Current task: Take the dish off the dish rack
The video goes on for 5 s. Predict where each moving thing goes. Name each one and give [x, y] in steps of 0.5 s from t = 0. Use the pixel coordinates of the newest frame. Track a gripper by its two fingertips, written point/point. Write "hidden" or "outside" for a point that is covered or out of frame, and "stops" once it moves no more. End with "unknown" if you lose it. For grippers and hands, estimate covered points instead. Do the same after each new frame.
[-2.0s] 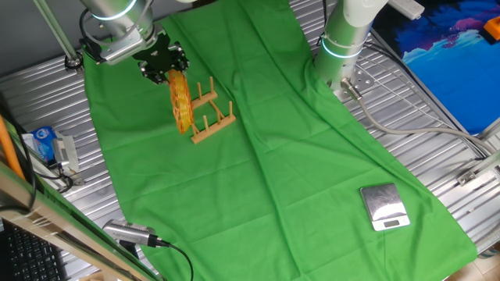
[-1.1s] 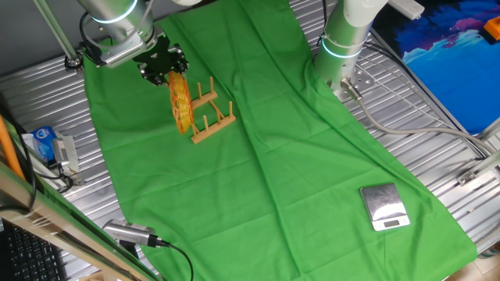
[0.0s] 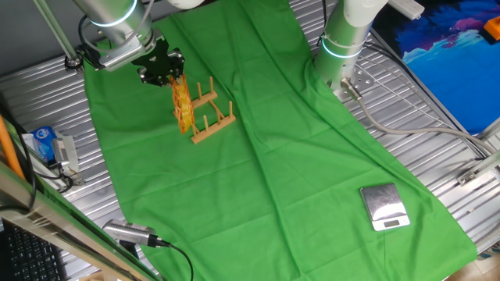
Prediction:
orange woven basket dish: [182, 103] [183, 104] [181, 103] [180, 102] [177, 101] [173, 103] stops
wooden dish rack: [204, 112] [202, 112] [201, 112] [199, 113] [196, 113] [191, 114] stops

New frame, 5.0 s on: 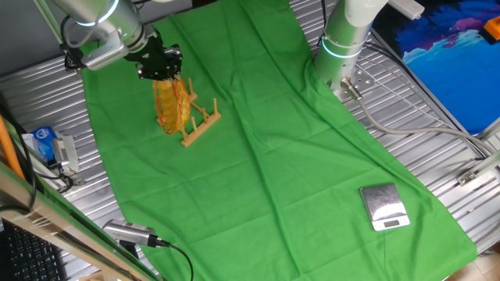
orange woven basket dish: [172, 105] [172, 110] [171, 116] [170, 124] [168, 133] [167, 137] [167, 137] [166, 137] [173, 149] [176, 157] [179, 164]
gripper: [178, 79]/[177, 80] [179, 84]/[178, 84] [179, 92]/[177, 92] [177, 100]/[176, 100] [175, 111]/[174, 111] [175, 114]/[173, 115] [175, 114]/[173, 115] [175, 114]/[174, 114] [181, 122]/[179, 123] [189, 138]/[188, 139] [192, 144]/[191, 144]

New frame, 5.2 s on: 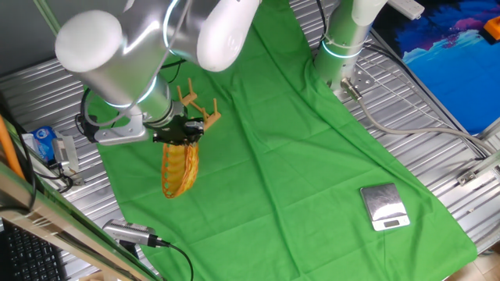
orange woven basket dish: [180, 167] [184, 170] [198, 173] [196, 175] [195, 174] [198, 178] [201, 183] [205, 188] [208, 195] [210, 196] [212, 196]
gripper: [192, 144]/[191, 144] [195, 146]/[194, 146] [213, 151]/[211, 151] [211, 154]/[210, 154] [212, 154]/[210, 154] [212, 153]/[211, 153] [216, 160]/[214, 161] [222, 167]/[221, 167] [225, 176]/[224, 176] [225, 180]/[223, 180] [227, 182]/[225, 182]

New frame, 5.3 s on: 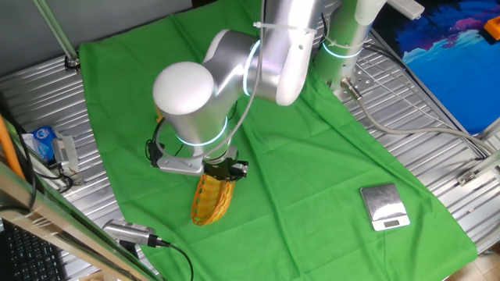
orange woven basket dish: [213, 197] [215, 197] [217, 196] [226, 194] [234, 194] stops
gripper: [230, 181]/[229, 180] [232, 180]/[231, 180] [234, 181]/[229, 180] [241, 180]/[221, 179] [238, 169]/[218, 169] [226, 154]/[214, 155] [221, 151]/[221, 151] [221, 151]/[221, 151] [221, 151]/[221, 151] [217, 151]/[217, 151] [196, 147]/[196, 147]

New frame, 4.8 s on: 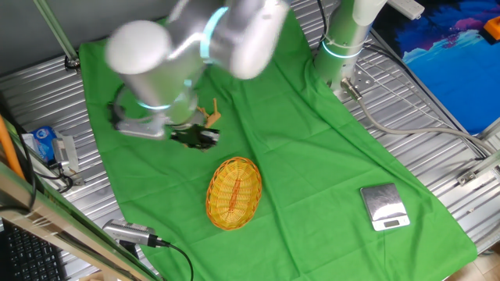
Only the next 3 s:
gripper: [207, 149]/[207, 149] [185, 142]/[185, 142] [184, 141]/[184, 141] [184, 142]/[184, 142] [185, 141]/[185, 141] [169, 141]/[169, 141] [174, 138]/[174, 138]

